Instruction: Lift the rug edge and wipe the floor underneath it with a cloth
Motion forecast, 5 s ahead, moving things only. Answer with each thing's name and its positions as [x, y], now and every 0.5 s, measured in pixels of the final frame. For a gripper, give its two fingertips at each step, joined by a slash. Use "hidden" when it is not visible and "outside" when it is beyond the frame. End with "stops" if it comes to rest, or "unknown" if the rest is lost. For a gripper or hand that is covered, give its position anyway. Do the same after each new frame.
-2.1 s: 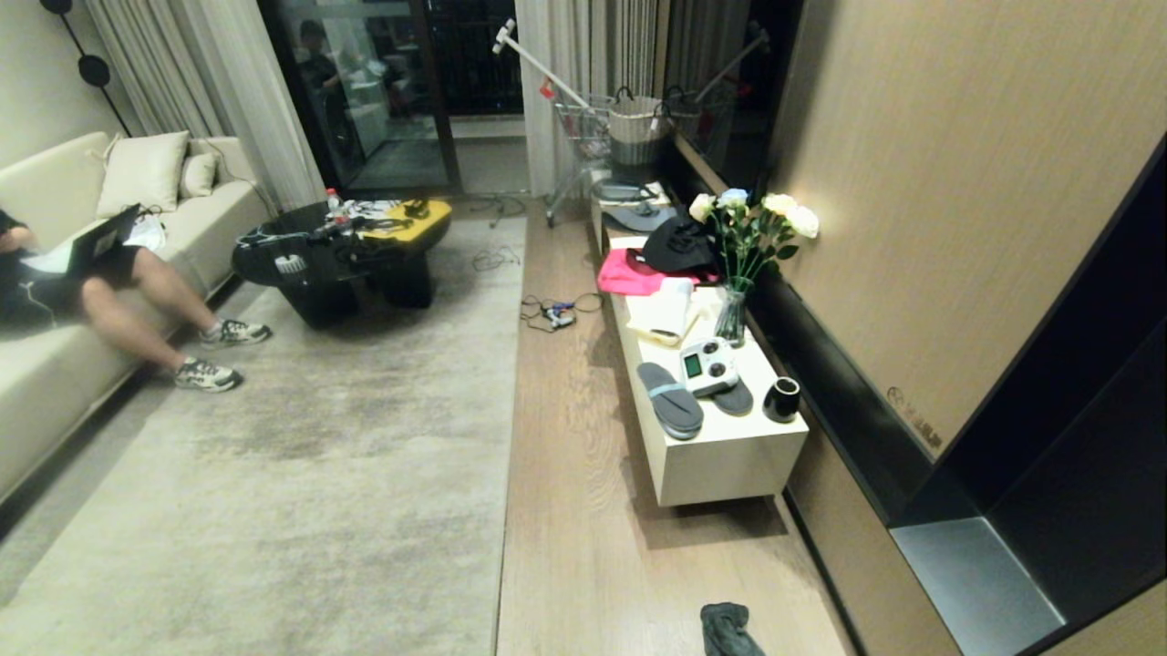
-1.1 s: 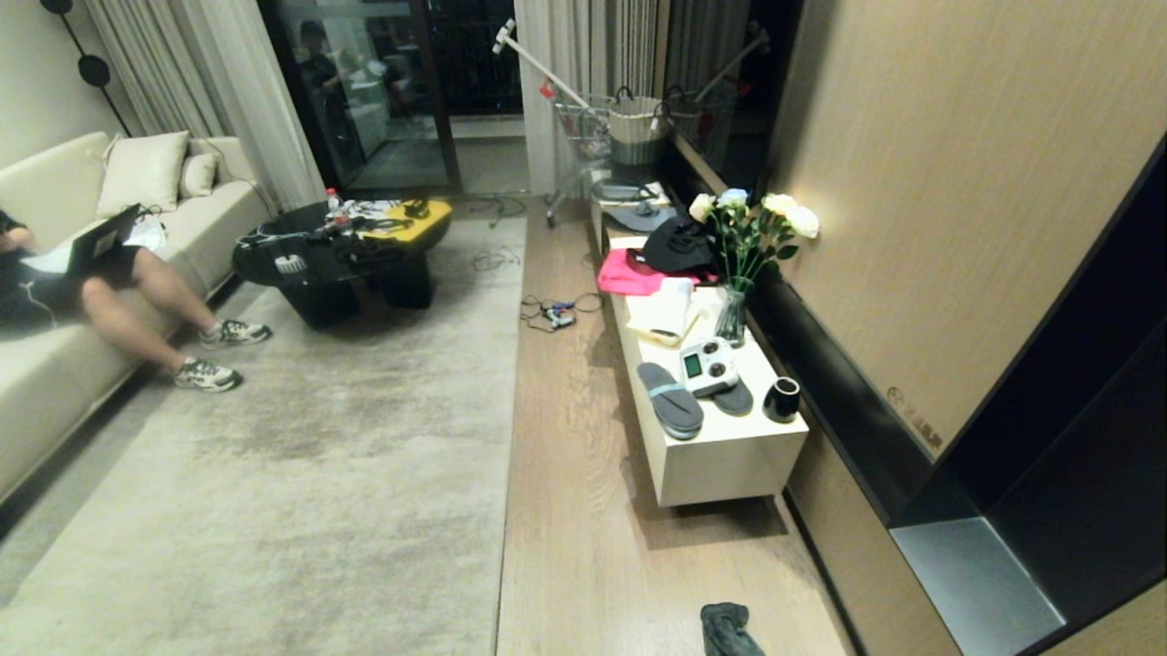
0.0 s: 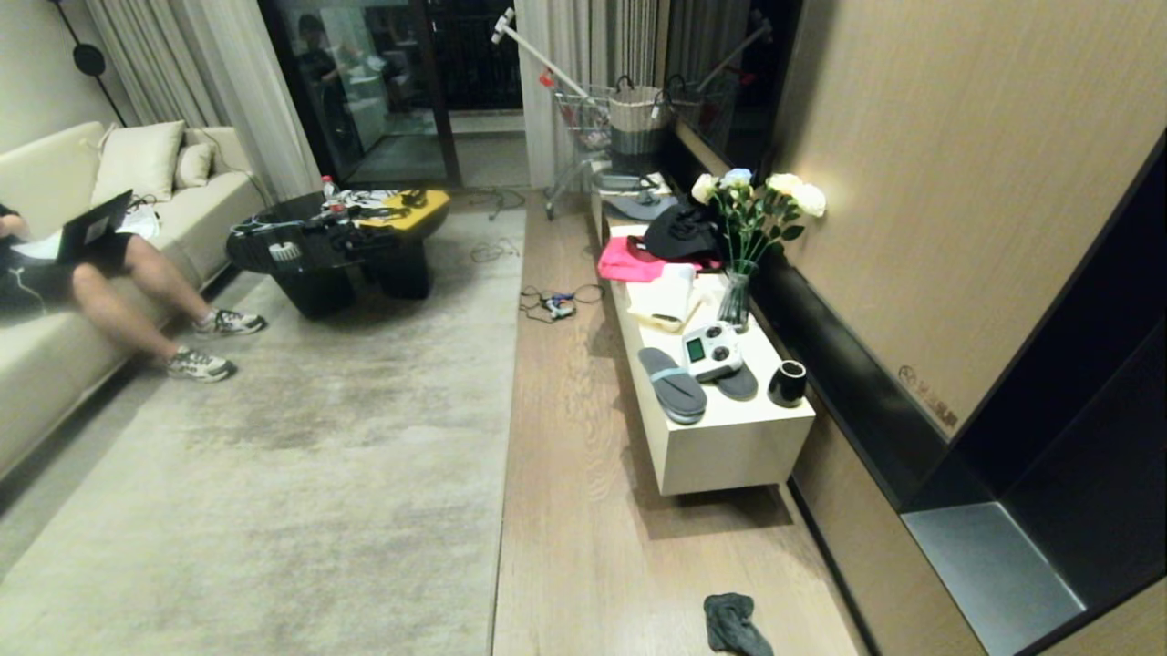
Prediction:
dark grey cloth: [737, 625] [742, 614] [748, 601] [754, 588] [758, 579] [760, 577] [760, 576] [760, 576] [760, 575] [761, 555] [762, 528]

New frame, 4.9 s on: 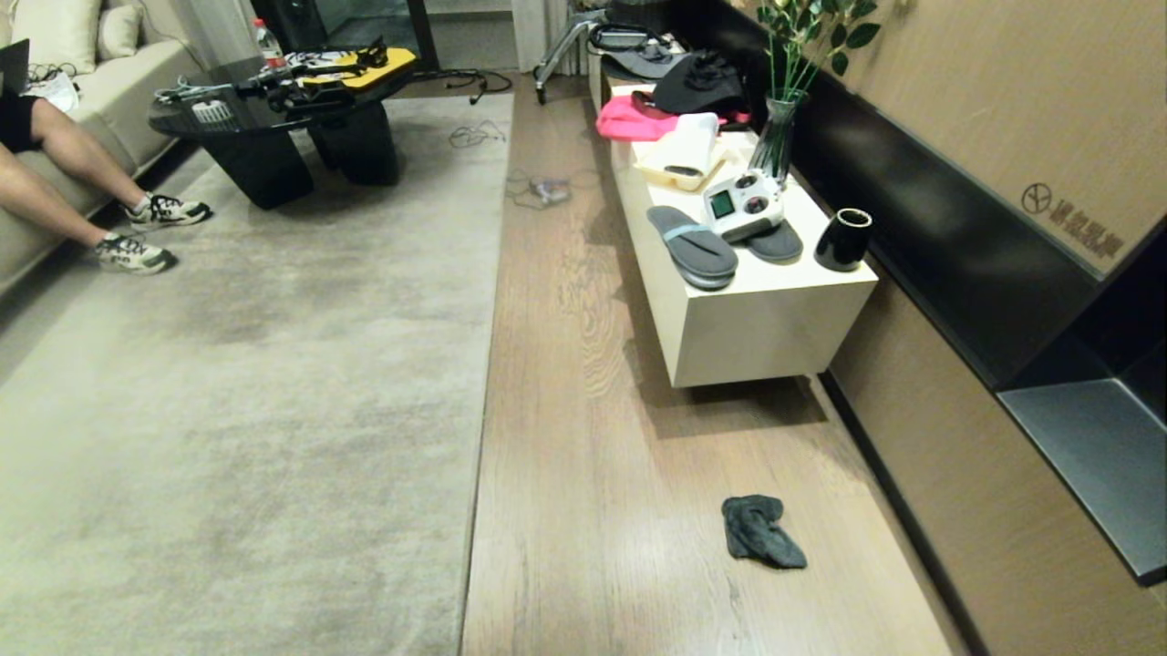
dark grey cloth: [762, 532] [765, 503] [768, 477] [773, 453] [780, 428] [788, 403] [800, 380] [814, 356] [834, 332] [855, 309] [867, 300]

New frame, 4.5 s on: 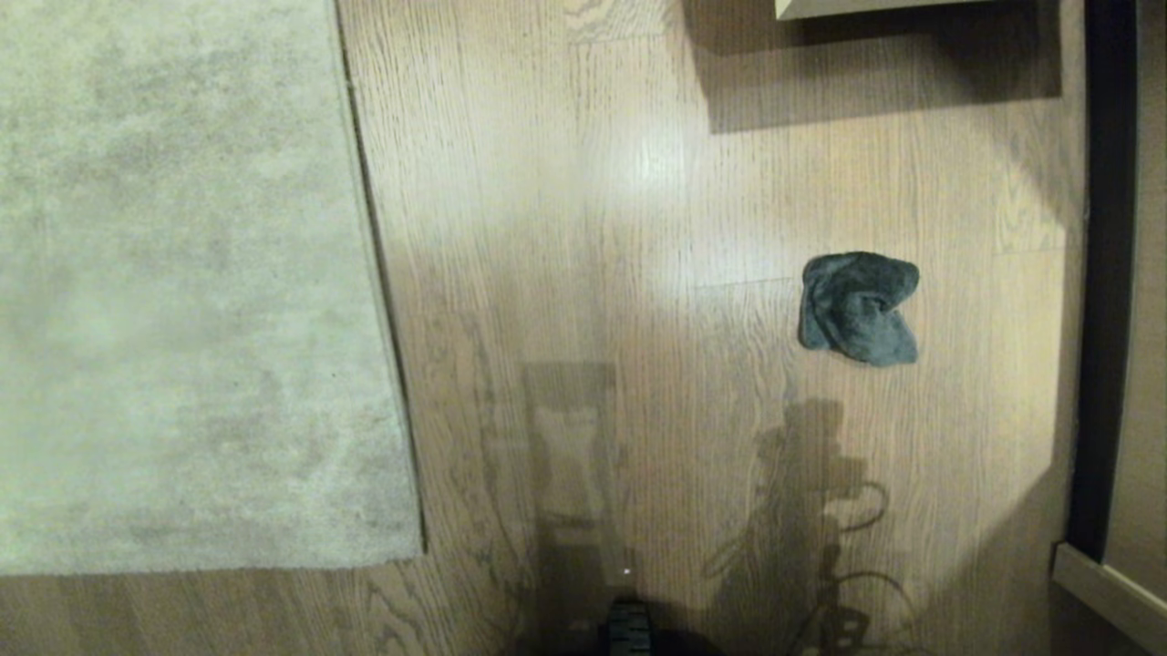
dark grey cloth: [857, 308] [867, 300] [878, 292] stops
robot's right gripper: outside outside outside outside outside outside outside outside [1142, 589]/[1144, 588] [1074, 558]/[1076, 556] [1037, 516]/[1038, 514]

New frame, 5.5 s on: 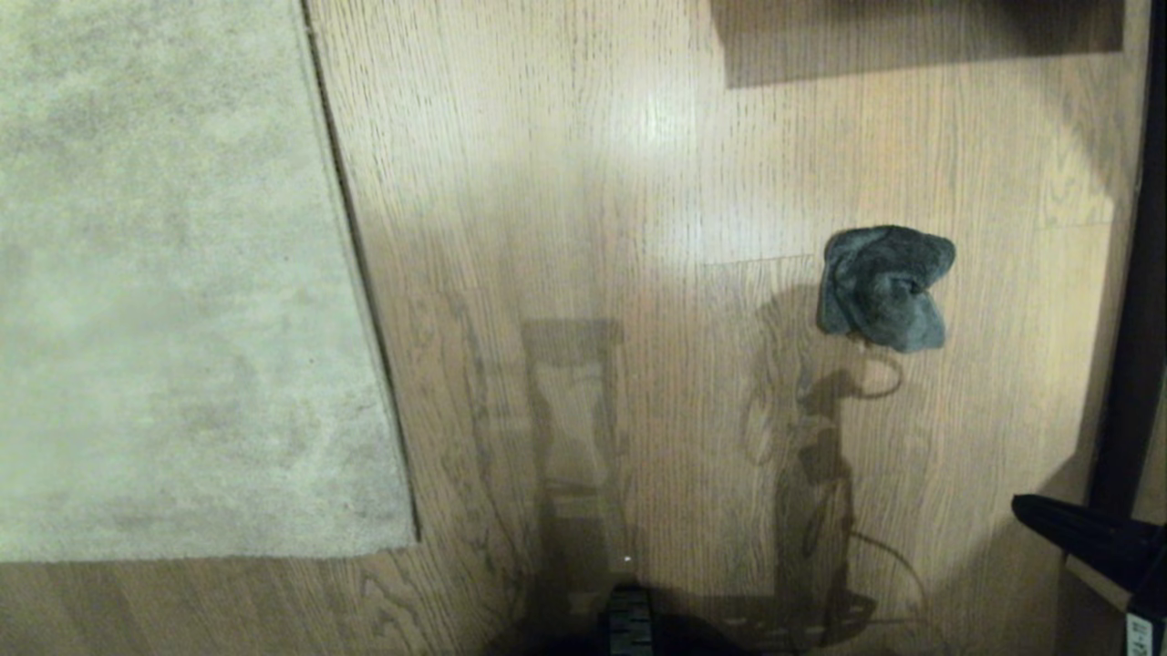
dark grey cloth: [884, 286] [884, 286] [884, 286] [884, 286] [884, 286] [884, 286] [886, 284] [886, 279] [886, 279] [907, 292] [928, 304]
robot's right gripper: [1020, 493]/[1021, 491] [952, 499]/[953, 497] [906, 500]/[936, 455] [798, 433]/[847, 375] [774, 399]/[835, 342] [821, 353]/[894, 307] [854, 314]/[934, 277] [855, 296]/[933, 262] [867, 295]/[915, 274] [900, 291]/[904, 289] [938, 318]/[943, 316]

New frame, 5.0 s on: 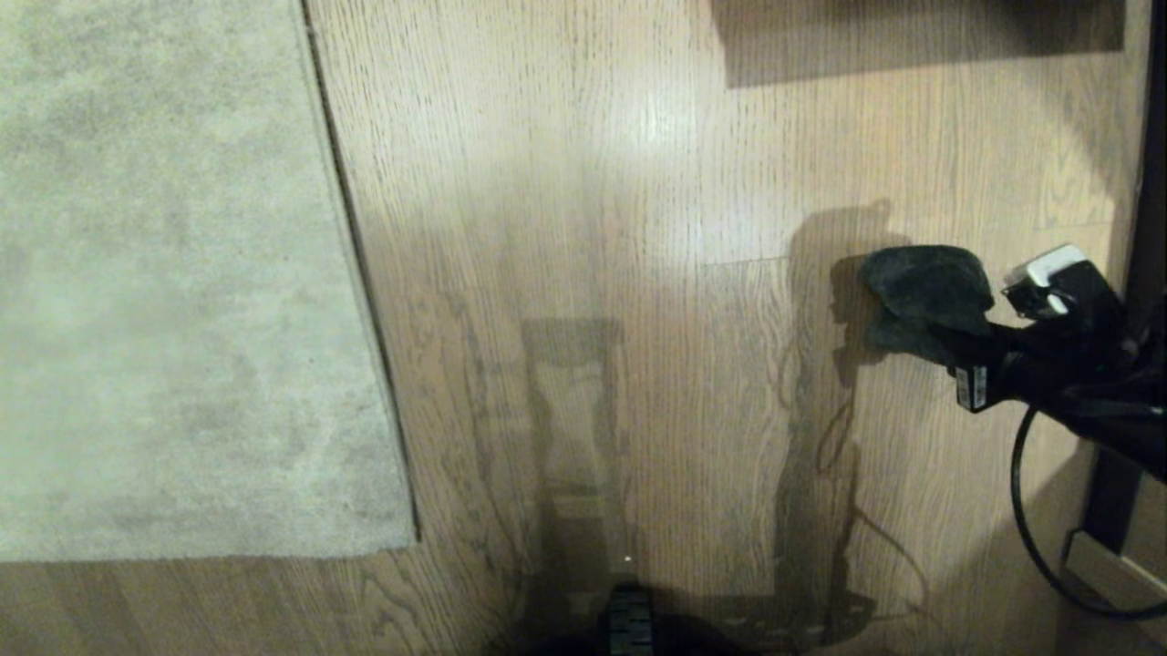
dark grey cloth: [928, 304] [1002, 332] [1064, 356] [1127, 416] [1152, 491] [1152, 572] [1152, 641] stops
robot's right gripper: [938, 318]/[943, 316] [1007, 344]/[1012, 341] [1066, 366]/[1073, 364] [1156, 437]/[1164, 435] outside outside stops

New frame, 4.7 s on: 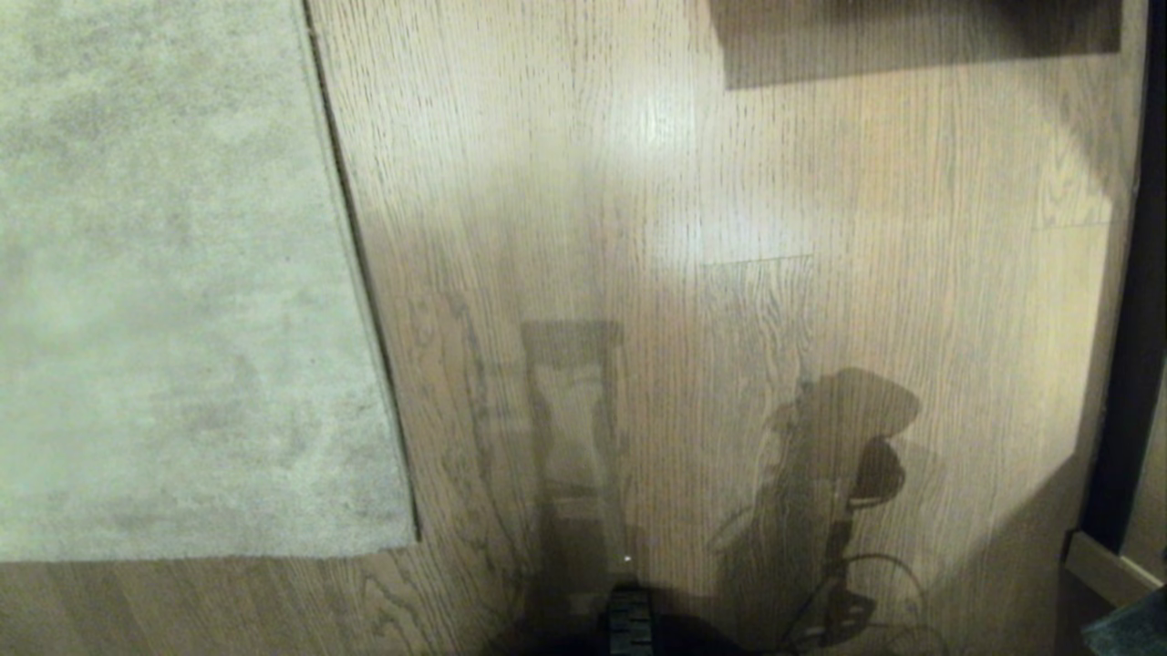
robot's left gripper: outside [129, 650]/[132, 651] [179, 579]/[182, 580] [234, 599]/[237, 600] [268, 597]/[271, 598] [301, 574]/[303, 575] [311, 523]/[357, 541] [318, 458]/[372, 503] [307, 428]/[365, 484] [321, 403]/[389, 453] [290, 401]/[369, 447]

